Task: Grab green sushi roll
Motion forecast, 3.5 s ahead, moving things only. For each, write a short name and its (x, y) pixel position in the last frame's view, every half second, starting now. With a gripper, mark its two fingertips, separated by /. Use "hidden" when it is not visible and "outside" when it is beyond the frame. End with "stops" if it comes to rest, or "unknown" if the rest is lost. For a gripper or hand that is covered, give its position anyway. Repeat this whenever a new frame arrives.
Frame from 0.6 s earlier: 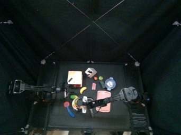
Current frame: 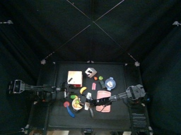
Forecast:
robot's right gripper: (79, 104)/(81, 97) (83, 99)/(86, 93) (89, 91)/(94, 87) (96, 84)/(101, 81) (98, 84)/(103, 81) stops

